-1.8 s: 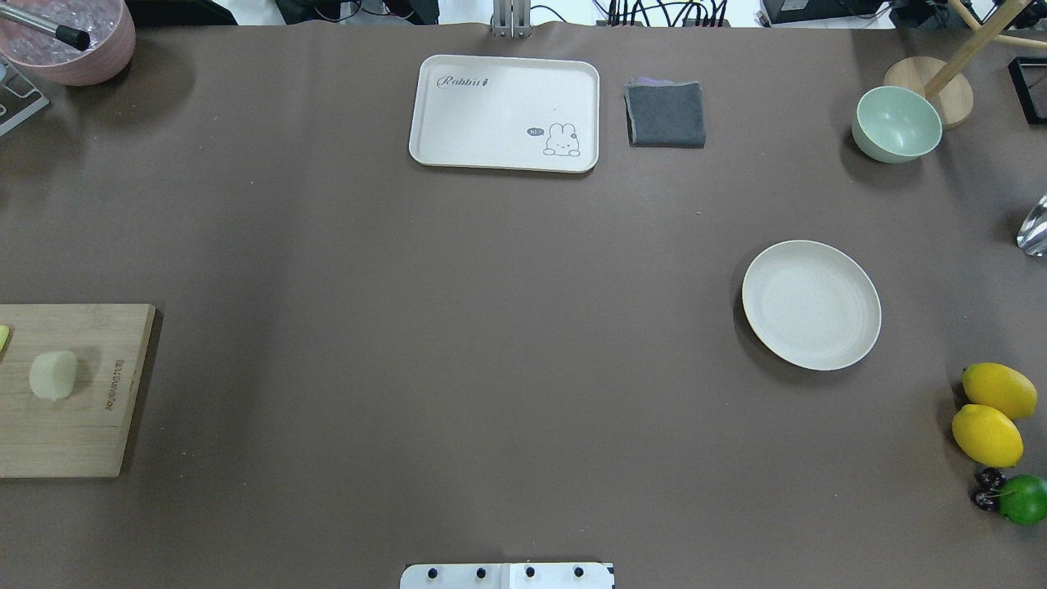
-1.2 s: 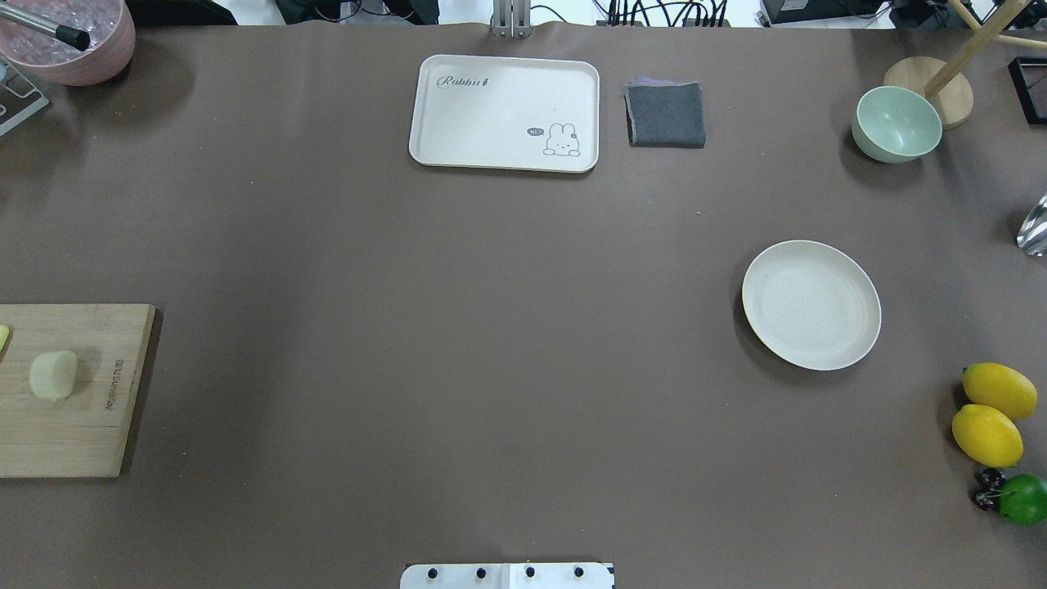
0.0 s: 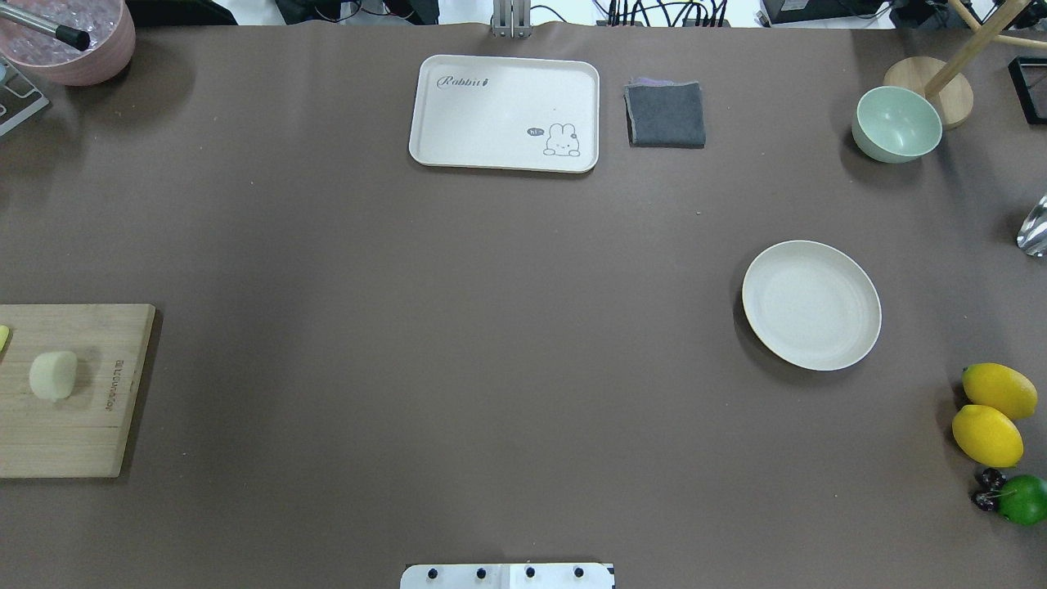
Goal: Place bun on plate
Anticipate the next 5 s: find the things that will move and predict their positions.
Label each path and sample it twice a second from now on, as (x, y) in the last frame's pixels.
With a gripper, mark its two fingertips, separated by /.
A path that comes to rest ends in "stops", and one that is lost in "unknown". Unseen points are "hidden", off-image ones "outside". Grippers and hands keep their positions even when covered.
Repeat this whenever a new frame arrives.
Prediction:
round white plate: (811, 304) (811, 304) (811, 304) (808, 303) (796, 299) (749, 288) (631, 263) (526, 285) (480, 309) (470, 321) (465, 327)
robot's left gripper: outside outside outside outside outside outside outside outside outside outside outside/(34, 262)
robot's right gripper: outside (1000, 249)/outside (875, 268)/(928, 274) (840, 285)/(879, 290) (858, 298)/(862, 299) (819, 286)/(822, 287) (705, 269)/(707, 270) (575, 296)/(578, 298) (529, 331)/(533, 333) (530, 285)/(578, 306) (654, 176)/(716, 199)

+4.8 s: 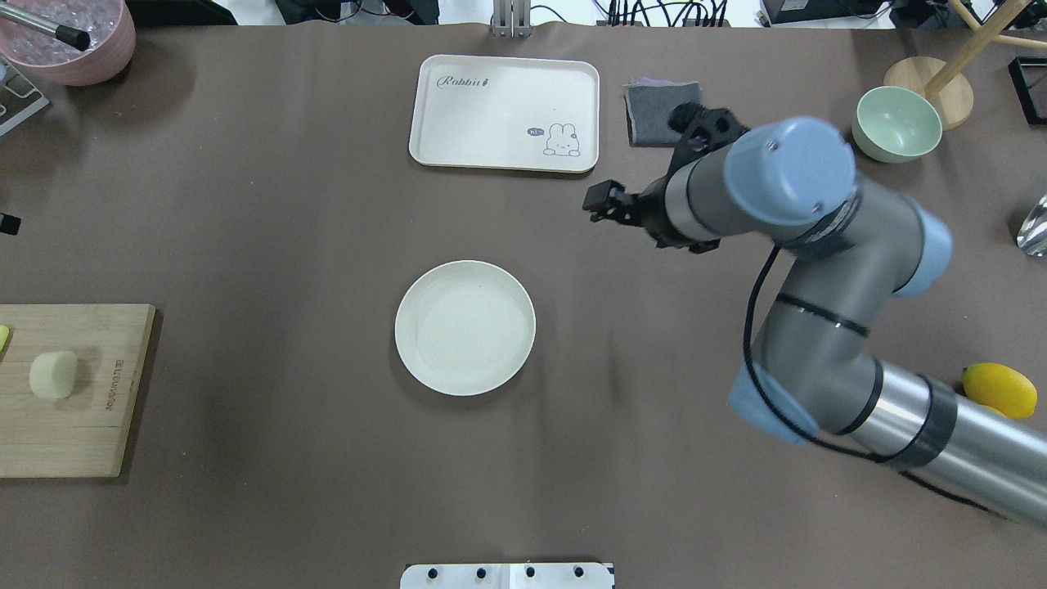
white steamed bun: (54, 375) (54, 375) (53, 375) (53, 376) (70, 373) (144, 343) (244, 304) (336, 317) (428, 333) (476, 341) (478, 342)
robot's left gripper: outside/(9, 225) outside/(50, 314) (10, 347)/(65, 357) (36, 362)/(74, 371) (66, 365)/(84, 369) (153, 332)/(165, 334) (308, 292)/(320, 291) (441, 315)/(455, 314) (464, 330)/(479, 329) (449, 328)/(494, 324) (386, 290)/(442, 283)
robot's right gripper: (588, 221)/(648, 246) (779, 128)/(844, 145) (930, 125)/(994, 134) (957, 134)/(1022, 140) (961, 136)/(1026, 142) (996, 146)/outside outside outside outside stops

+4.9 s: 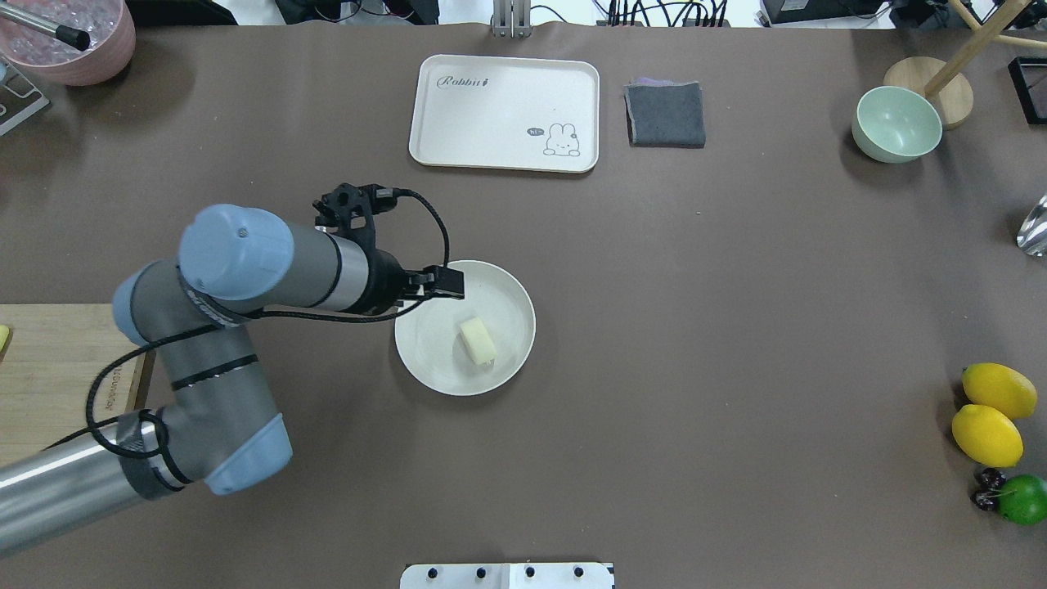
robot's left gripper: (402, 298)/(458, 292) (214, 236)/(269, 242) outside/(24, 177) outside outside outside outside stops

